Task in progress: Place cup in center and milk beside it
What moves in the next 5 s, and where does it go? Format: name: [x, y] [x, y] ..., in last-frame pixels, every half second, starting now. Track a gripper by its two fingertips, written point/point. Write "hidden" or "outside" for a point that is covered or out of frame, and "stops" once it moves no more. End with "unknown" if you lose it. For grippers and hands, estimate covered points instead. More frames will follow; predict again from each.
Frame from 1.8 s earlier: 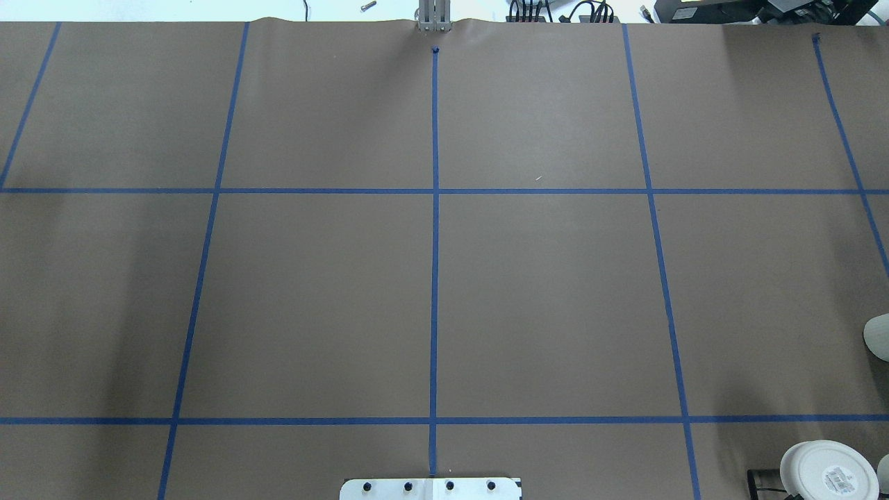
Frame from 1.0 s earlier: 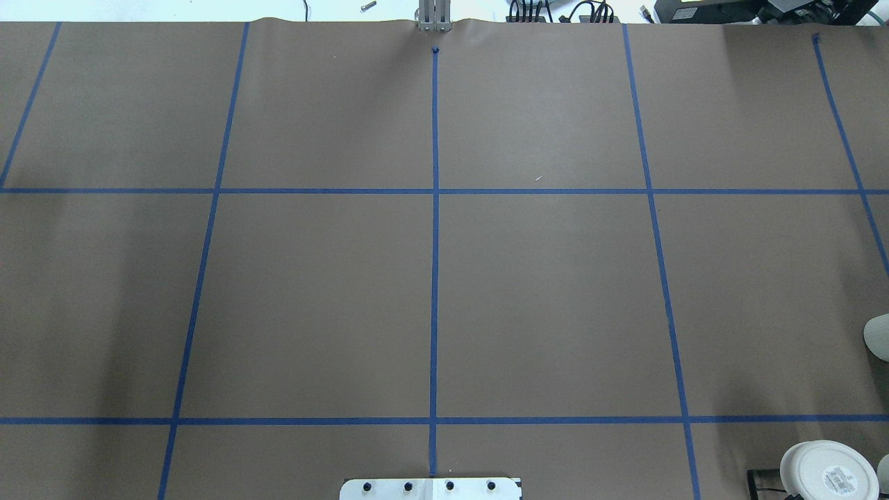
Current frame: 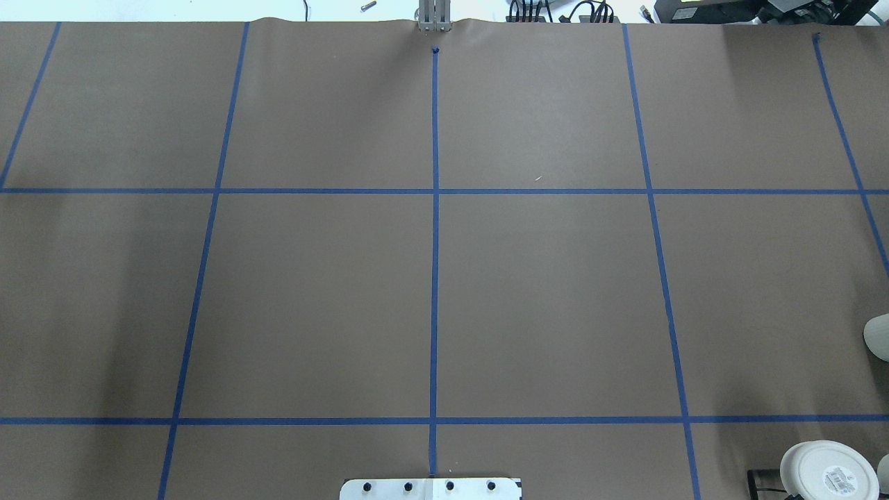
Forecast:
white mug: [886, 335] [883, 332] [859, 271] [779, 167] [609, 112] [496, 160] [458, 181] stops
right gripper: outside outside outside [810, 159]/[817, 165] [634, 106]/[640, 110] [517, 156]/[523, 160] [475, 173]/[482, 177] [463, 175]/[482, 180] [457, 157]/[504, 166] [477, 150]/[535, 159] [498, 155]/[555, 165]

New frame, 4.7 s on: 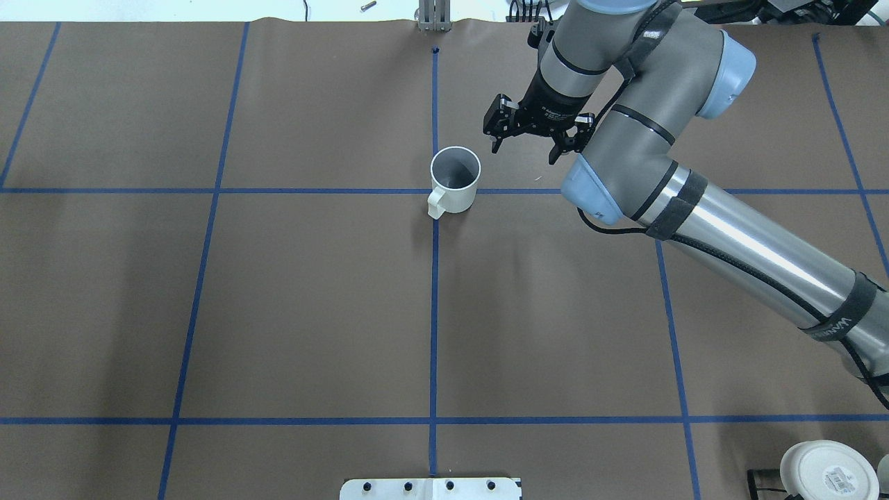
blue and white milk carton: hidden hidden hidden hidden hidden hidden hidden hidden hidden [32, 117] [216, 133]
right gripper: [495, 153]/[551, 162] [502, 157]/[559, 167] [504, 158]/[561, 169] [506, 159]/[562, 170] [507, 161]/[564, 172] [507, 161]/[564, 172] [507, 161]/[564, 172] [507, 161]/[564, 172] [507, 161]/[564, 172] [514, 163]/[570, 174] [531, 168]/[587, 180]

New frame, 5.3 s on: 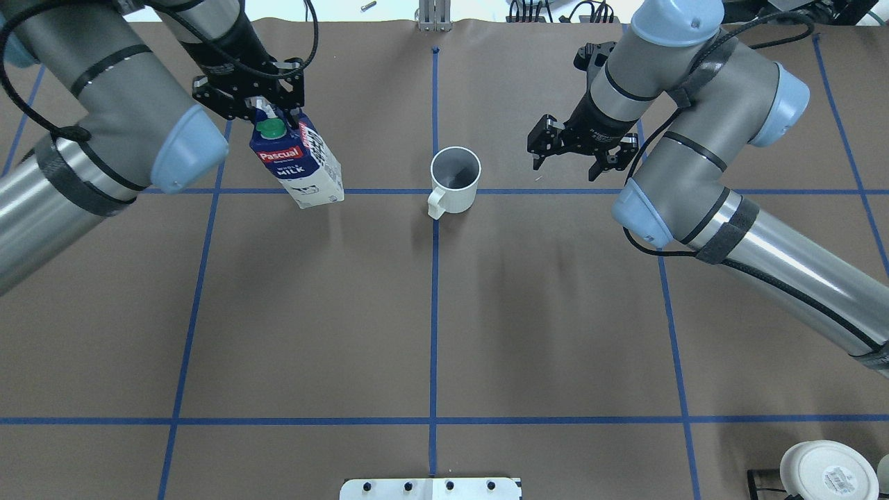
blue and white milk carton: [297, 157] [371, 173] [385, 173] [391, 171] [397, 168] stops
left gripper: [250, 119]/[294, 119] [336, 138]/[378, 138] [346, 138]/[395, 135] [347, 135]/[403, 129] [347, 132]/[411, 123] [251, 91]/[318, 80] [67, 101]/[132, 97] outside outside outside outside
right gripper: [536, 169]/[592, 181] [539, 171]/[594, 182] [540, 170]/[596, 181] [541, 168]/[597, 179] [543, 167]/[598, 178] [590, 144]/[645, 152] [709, 142]/[761, 143] [802, 161]/[853, 158] [847, 155]/[872, 153] [888, 150]/[888, 147] outside

